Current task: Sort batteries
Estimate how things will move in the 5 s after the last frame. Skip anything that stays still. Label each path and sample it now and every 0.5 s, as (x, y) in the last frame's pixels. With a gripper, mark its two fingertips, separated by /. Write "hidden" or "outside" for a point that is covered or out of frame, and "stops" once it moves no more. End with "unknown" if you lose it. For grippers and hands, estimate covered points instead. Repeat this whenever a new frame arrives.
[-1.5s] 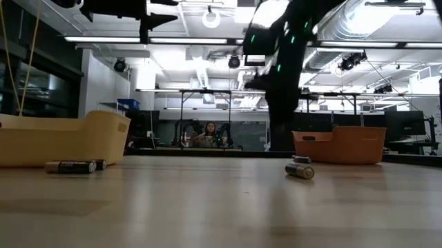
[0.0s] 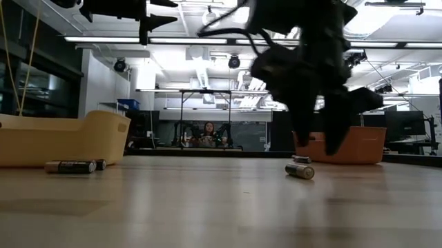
black and copper battery: (300, 171) (232, 135) (165, 99) hidden hidden hidden hidden hidden hidden hidden hidden
silver and black battery: (302, 160) (302, 160) (302, 160) (302, 160) (302, 160) (302, 160) (302, 160) (289, 144) (251, 122) (183, 96) (114, 71)
robot's left gripper: (178, 19)/(179, 8) (178, 15)/(178, 3) outside outside outside outside outside stops
robot's right gripper: (304, 148)/(329, 155) (278, 185)/(304, 184) (168, 111)/(170, 113) (112, 74)/(116, 79) (153, 96)/(160, 103) (269, 136)/(276, 137) (297, 155)/(307, 153) (298, 167)/(302, 166) (286, 115)/(287, 116) (231, 105)/(232, 107) (114, 78)/(115, 81)

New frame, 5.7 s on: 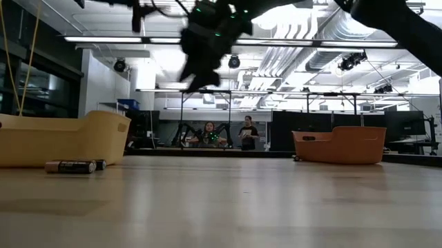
robot's left gripper: (172, 7)/outside (99, 104)/(105, 103) (61, 144)/(70, 144) (45, 150)/(55, 151) (37, 163)/(48, 163) (107, 128)/(110, 127) (160, 71)/(161, 69) (73, 110)/(74, 108) (122, 90)/(130, 86) (116, 135)/(114, 138) (120, 147)/(114, 150)
robot's right gripper: (177, 80)/(183, 91) (217, 74)/(221, 84) (222, 77)/(226, 86) (220, 76)/(223, 85) (219, 75)/(223, 84) (221, 62)/(225, 72) (232, 39)/(237, 49) (234, 39)/(239, 49) (233, 39)/(239, 48) (230, 37)/(236, 46) (228, 34)/(233, 44)

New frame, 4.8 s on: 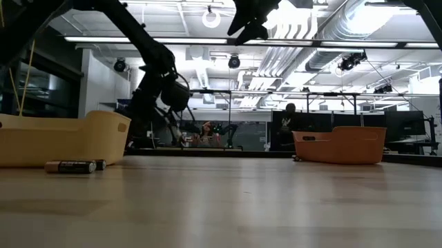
black and copper battery: (70, 167) (70, 167) (70, 167) (70, 167) (70, 167) (70, 167) (70, 167) (58, 154) (37, 133) (17, 112) hidden
robot's left gripper: (121, 144)/(116, 146) (115, 153)/(109, 155) (108, 158)/(107, 159) (152, 86)/(152, 85) (79, 89)/(78, 86) (72, 63)/(49, 43) (72, 116)/(34, 110) (66, 153)/(44, 155) (57, 177)/(36, 182) outside (78, 81)/(75, 79)

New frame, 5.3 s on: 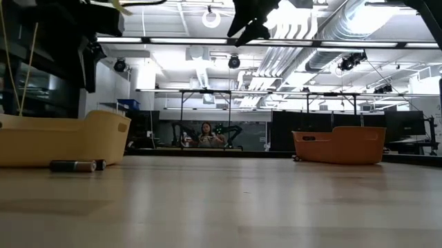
robot's left gripper: (91, 92)/(81, 89) (126, 61)/(121, 53) (131, 70)/(120, 55) (245, 110)/(258, 102) (282, 148)/(297, 141) (281, 151)/(296, 146) (287, 156)/(302, 153) (237, 85)/(247, 79) (174, 65)/(182, 52) (169, 63)/(176, 49) (166, 66)/(174, 54)
robot's right gripper: (228, 36)/(235, 45) (248, 37)/(254, 48) (253, 41)/(259, 49) (259, 43)/(266, 48) (257, 38)/(266, 43) (254, 36)/(264, 43) (254, 37)/(264, 42) (281, 56)/(293, 58) (274, 101)/(284, 102) (268, 127)/(276, 127) (285, 130)/(294, 131)

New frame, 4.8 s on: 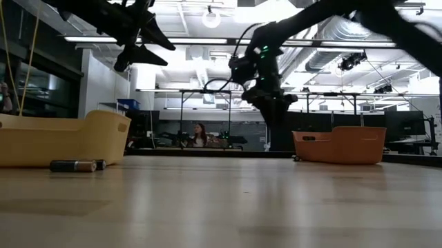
dark battery: (296, 158) (296, 158) (295, 158) (291, 158) (278, 155) (164, 89) hidden hidden hidden hidden hidden
robot's left gripper: (168, 64)/(174, 51) (165, 67)/(173, 56) (166, 67)/(174, 56) (166, 67)/(174, 55) (168, 37)/(172, 21) (148, 0)/outside (148, 0)/outside outside outside outside outside
robot's right gripper: (271, 129)/(279, 128) (272, 134)/(283, 135) (289, 150)/(301, 148) (285, 159)/(297, 159) (279, 159)/(281, 159) (164, 80)/(165, 82) (98, 72)/(101, 77) (106, 37)/(115, 59) (73, 84)/(90, 98) (60, 106)/(78, 113) (64, 145)/(79, 144)

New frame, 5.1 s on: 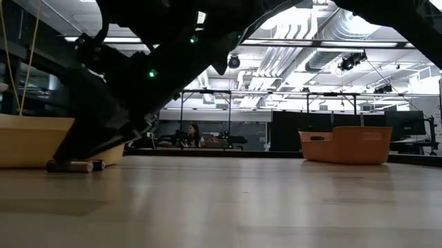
black and copper battery: (70, 167) (68, 167) (75, 72) hidden hidden hidden hidden hidden hidden hidden hidden
yellow basket: (62, 139) (62, 139) (62, 139) (62, 139) (62, 139) (62, 139) (64, 139) (71, 140) (78, 140) (83, 141) (83, 141)
robot's left gripper: outside outside outside outside outside (98, 23)/(98, 23) outside (3, 150)/(3, 150) (59, 146)/(59, 146) (81, 134)/(81, 134) (90, 113)/(89, 111)
robot's right gripper: (63, 154)/(79, 152) (78, 181)/(87, 180) (77, 66)/(80, 68) (90, 85)/(109, 97) (144, 86)/(144, 87) (222, 78)/(222, 78) (259, 50)/(259, 50) (269, 40)/(269, 40) (273, 41)/(273, 41) stops

